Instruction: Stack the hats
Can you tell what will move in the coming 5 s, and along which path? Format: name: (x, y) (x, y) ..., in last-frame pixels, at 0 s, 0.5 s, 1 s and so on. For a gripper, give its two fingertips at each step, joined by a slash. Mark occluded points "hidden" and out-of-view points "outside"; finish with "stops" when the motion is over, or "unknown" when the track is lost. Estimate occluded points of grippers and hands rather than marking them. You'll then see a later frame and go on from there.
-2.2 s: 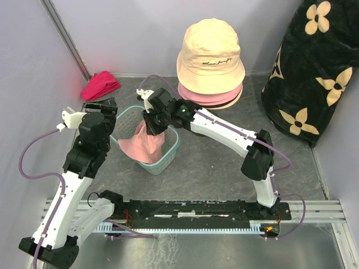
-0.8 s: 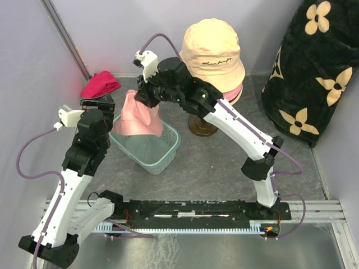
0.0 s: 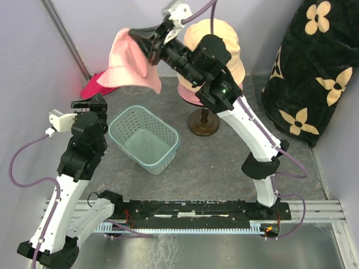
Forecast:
light pink bucket hat: (130, 64) (172, 25) (208, 5) (219, 3) (213, 6) (207, 10) (205, 12) (205, 14) (206, 17) stops
robot's left gripper: (97, 110)/(98, 94) (103, 112)/(105, 97) (107, 107)/(109, 93) (138, 76)/(146, 68) (155, 39)/(164, 37) (169, 24)/(179, 22) (175, 16)/(186, 15) (182, 13)/(183, 13) (179, 10)/(186, 11) (182, 9)/(183, 9) (187, 15)/(187, 15)
robot's right gripper: (130, 30)/(130, 30) outside outside outside outside outside outside outside outside outside outside

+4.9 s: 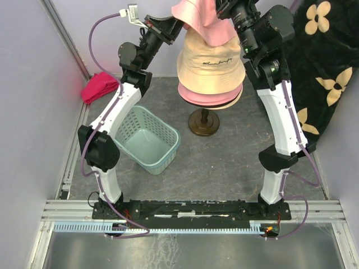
robot's left gripper: (187, 14)/(187, 14) (187, 15)/(187, 15) (188, 19)/(188, 19) (188, 21)/(188, 21) (186, 21)/(186, 21) (186, 22)/(186, 22) (185, 23)/(185, 23) (185, 23)/(185, 23) (186, 24)/(186, 24) (186, 24)/(186, 24) (180, 29)/(180, 29)
robot's right gripper: outside outside outside outside (252, 13)/(266, 18) (246, 26)/(251, 35) (240, 24)/(241, 34) (234, 30)/(234, 40) (231, 31)/(230, 41) (227, 32)/(226, 39) (236, 32)/(236, 32)

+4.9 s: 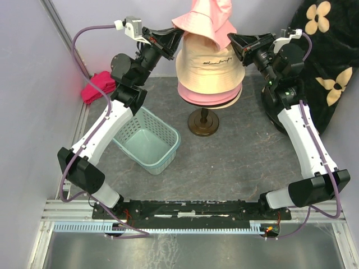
light pink bucket hat: (207, 20) (205, 27) (210, 28) (208, 28) (212, 31) (214, 32) (214, 35) (214, 38) (213, 40) stops
robot's left gripper: (184, 26)/(184, 26) (171, 32)/(171, 32) (169, 38)/(169, 38) (170, 38)/(170, 38) (172, 42)/(172, 42) (176, 48)/(176, 48) (179, 50)/(179, 50) (181, 51)/(181, 51) (180, 52)/(180, 52) (178, 52)/(179, 52) (174, 54)/(179, 54)
robot's right gripper: (230, 34)/(230, 35) (244, 29)/(244, 29) (253, 28)/(253, 28) (251, 28)/(251, 28) (251, 33)/(251, 33) (254, 35)/(254, 35) (252, 37)/(252, 37) (250, 46)/(250, 46) (248, 49)/(248, 49) stops

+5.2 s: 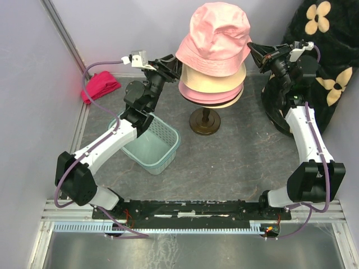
light pink bucket hat: (215, 40) (215, 39) (216, 34) (215, 33) (215, 28) (214, 34) stops
robot's left gripper: (173, 55)/(183, 54) (173, 54)/(185, 53) (178, 48)/(191, 50) (180, 43)/(185, 44) (180, 35)/(184, 36) (178, 50)/(182, 51) (174, 54)/(180, 56) (165, 61)/(175, 60) (156, 57)/(157, 48) (174, 58)/(169, 45) (183, 56)/(178, 43)

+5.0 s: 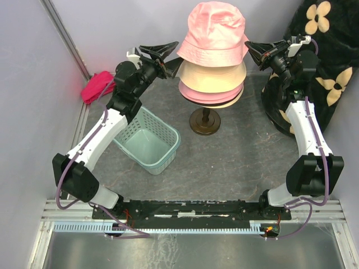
light pink bucket hat: (214, 36) (214, 37) (214, 38) (213, 40) (211, 44) (210, 48) stops
robot's left gripper: (183, 56)/(178, 43) (184, 47)/(180, 40) (184, 46)/(184, 46) (184, 55)/(184, 55) (182, 59)/(182, 59) (181, 64)/(181, 64) (182, 67)/(182, 67) (183, 67)/(183, 67) (186, 67)/(186, 67) (189, 71)/(189, 71) (188, 72)/(188, 72)
robot's right gripper: (247, 43)/(247, 43) (246, 44)/(246, 44) (246, 44)/(246, 44) (244, 48)/(244, 48) (244, 49)/(244, 49) (242, 52)/(242, 52) (241, 54)/(241, 54) (241, 54)/(241, 54) (238, 48)/(238, 48) (240, 48)/(239, 49) (252, 51)/(250, 57)

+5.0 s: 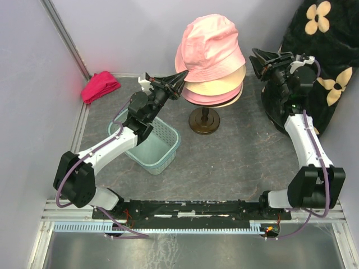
robot's left gripper: (188, 72)/(188, 72) (188, 72)/(188, 72) (189, 72)/(189, 72) (189, 72)/(189, 72) (186, 78)/(182, 72) (179, 72)/(175, 65) (180, 63)/(175, 56) (180, 55)/(179, 55) (177, 54)/(177, 54) (177, 58)/(177, 58) (178, 61)/(178, 61)
robot's right gripper: (254, 49)/(251, 56) (256, 51)/(253, 60) (246, 55)/(242, 65) (246, 52)/(242, 59) (243, 54)/(243, 54) (243, 55)/(243, 55) (242, 55)/(242, 55) (242, 55)/(242, 55) (242, 64)/(242, 64) (241, 67)/(241, 67) (239, 67)/(239, 67)

